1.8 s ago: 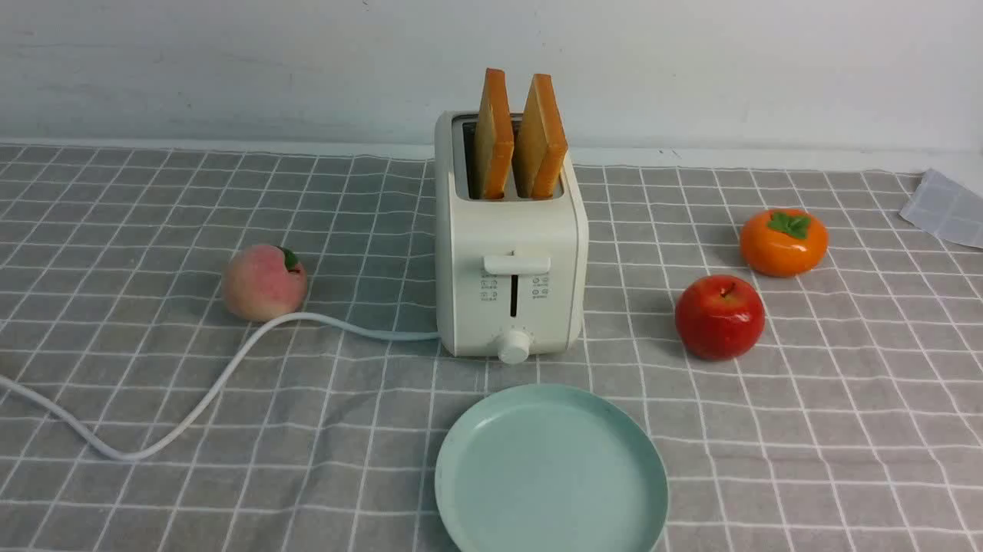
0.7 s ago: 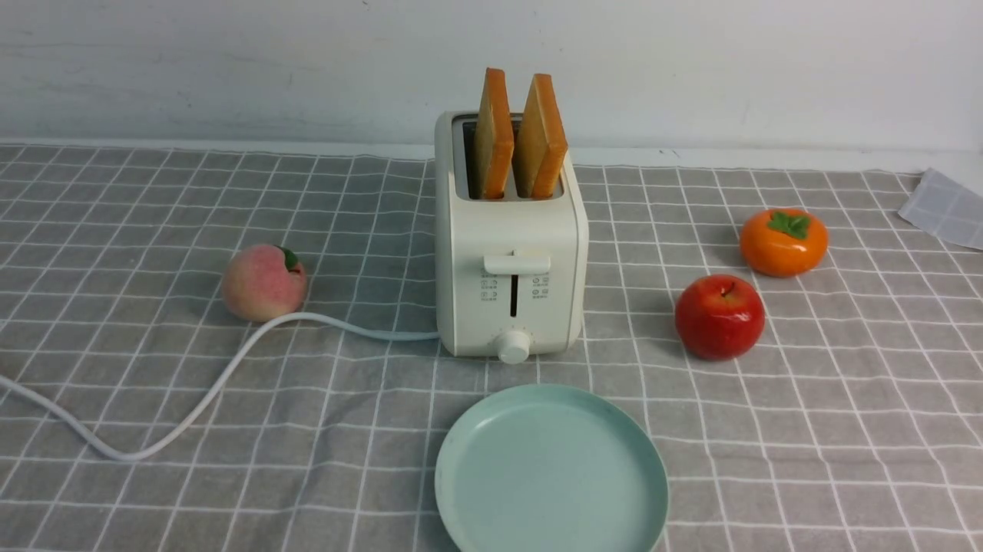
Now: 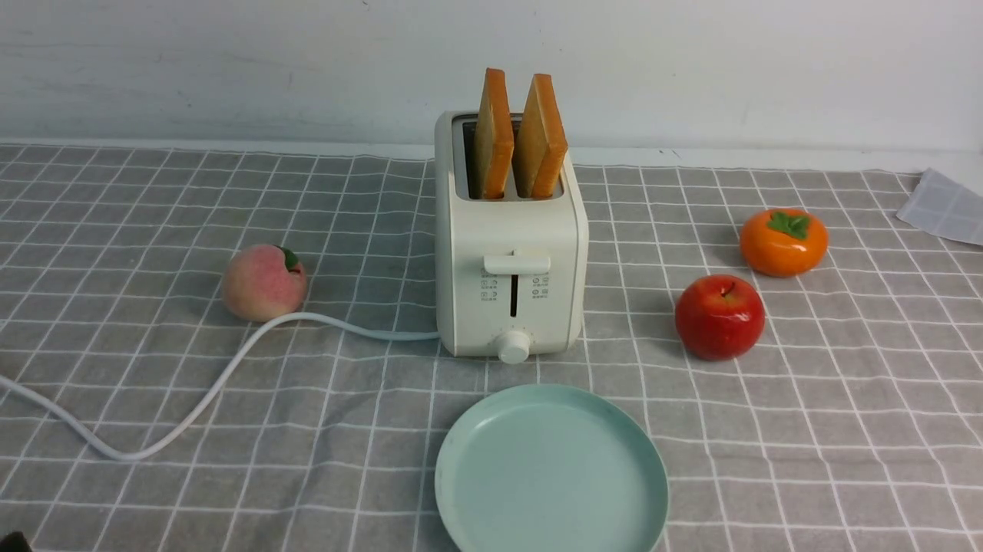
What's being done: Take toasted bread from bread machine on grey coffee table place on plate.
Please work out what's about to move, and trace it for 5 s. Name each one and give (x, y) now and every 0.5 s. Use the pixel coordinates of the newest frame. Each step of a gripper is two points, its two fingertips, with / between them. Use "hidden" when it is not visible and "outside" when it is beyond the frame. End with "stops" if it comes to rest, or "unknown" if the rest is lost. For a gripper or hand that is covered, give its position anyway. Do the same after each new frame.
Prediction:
toasted bread slice: (539, 149) (539, 149) (539, 149) (539, 149) (539, 149) (539, 149) (539, 149) (541, 142) (549, 106) (557, 70) (660, 171)
robot's left gripper: outside outside outside outside outside (161, 326)/(200, 312) (236, 471)/(277, 463) (251, 457)/(291, 451) (242, 376)/(281, 373) (236, 372)/(275, 371) (266, 345)/(304, 342)
robot's right gripper: outside outside outside outside outside (826, 292)/(857, 302) (587, 119)/(622, 129) (536, 128)/(571, 137) (533, 143)/(560, 152) (564, 84)/(576, 88) (824, 24)/(836, 28)

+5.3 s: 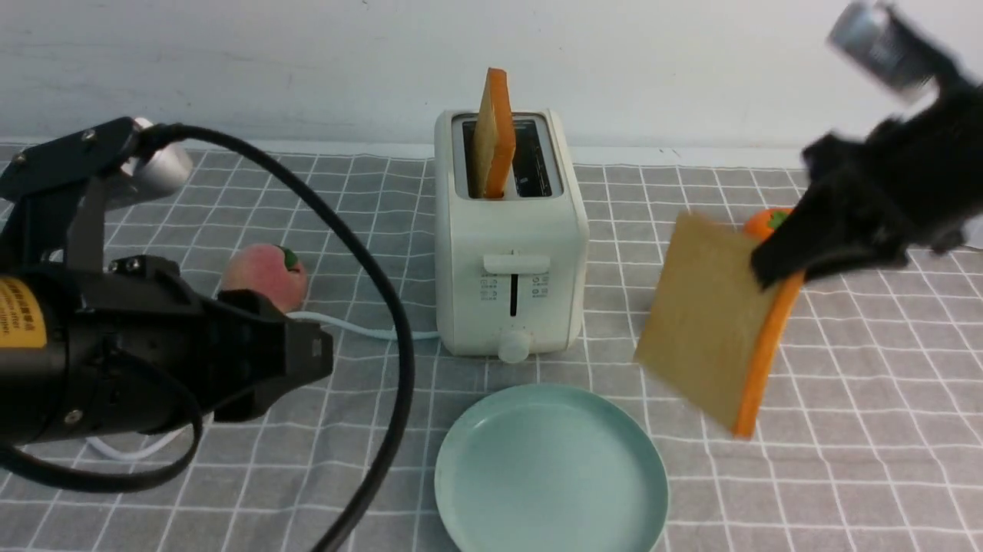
toasted bread slice: (719, 324) (541, 431) (549, 475) stops
toasted bread slice: (493, 146) (493, 146) (493, 146) (493, 146) (493, 146) (493, 146) (486, 137) (434, 100) (409, 153) (649, 437) (607, 443)
robot's left gripper: (286, 359)/(324, 356) (295, 349)/(332, 345) (299, 314)/(336, 310) (398, 124)/(448, 122) (477, 94)/(535, 93) (474, 142)/(524, 141) (487, 150)/(516, 150) (421, 32)/(438, 35) (385, 141)/(404, 144) (619, 420)/(633, 420) (577, 419)/(618, 416)
robot's right gripper: (756, 263)/(768, 268) (540, 416)/(552, 422) (659, 251)/(701, 277) (913, 243)/(966, 236) outside outside outside outside outside outside outside

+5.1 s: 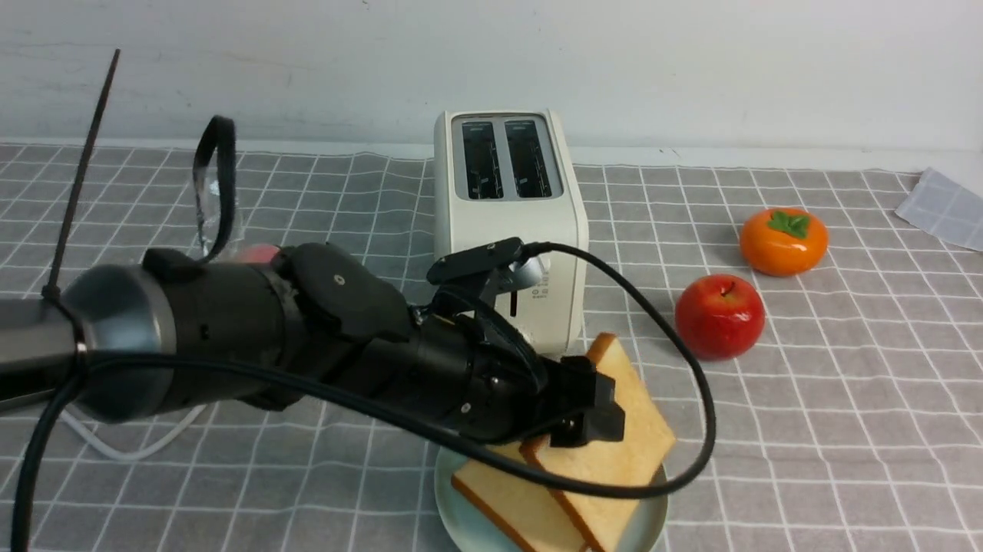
toasted bread slice: (599, 445) (561, 469) stops
robot's left gripper: (563, 427)/(621, 425) (413, 294)/(482, 334) (159, 368)/(159, 368) outside outside outside outside outside outside outside outside

